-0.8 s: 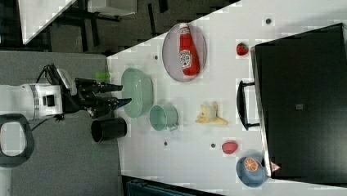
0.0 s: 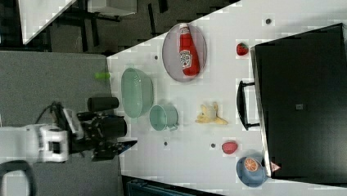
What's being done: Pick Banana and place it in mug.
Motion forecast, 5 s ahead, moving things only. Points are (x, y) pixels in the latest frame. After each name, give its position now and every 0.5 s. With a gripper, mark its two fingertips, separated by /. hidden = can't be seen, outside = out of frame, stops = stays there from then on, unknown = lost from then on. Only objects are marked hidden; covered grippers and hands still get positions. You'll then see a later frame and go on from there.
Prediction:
peeled toy banana: (210, 114) (210, 114) (210, 114) (212, 114) (213, 114) (190, 111) (157, 109) (138, 117) (124, 128) (137, 127) (150, 125)
black robot gripper: (138, 141)/(124, 117) (191, 129)/(177, 113) (208, 126)/(193, 116) (215, 121)/(202, 114) (217, 119)/(209, 115) (194, 117)/(189, 115) (162, 116)/(158, 113) (143, 123)/(140, 122) (130, 133)/(127, 133) (142, 132)/(139, 131) (153, 131)/(149, 129)

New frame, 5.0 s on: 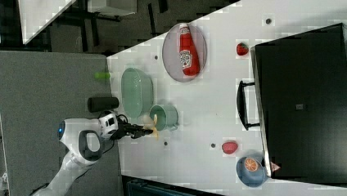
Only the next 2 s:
peeled toy banana: (150, 125) (156, 119) (158, 117) stops
black robot gripper: (153, 132)/(150, 130) (153, 129)/(144, 122) (149, 130)/(137, 116) (140, 135)/(128, 113) (134, 139)/(122, 110)

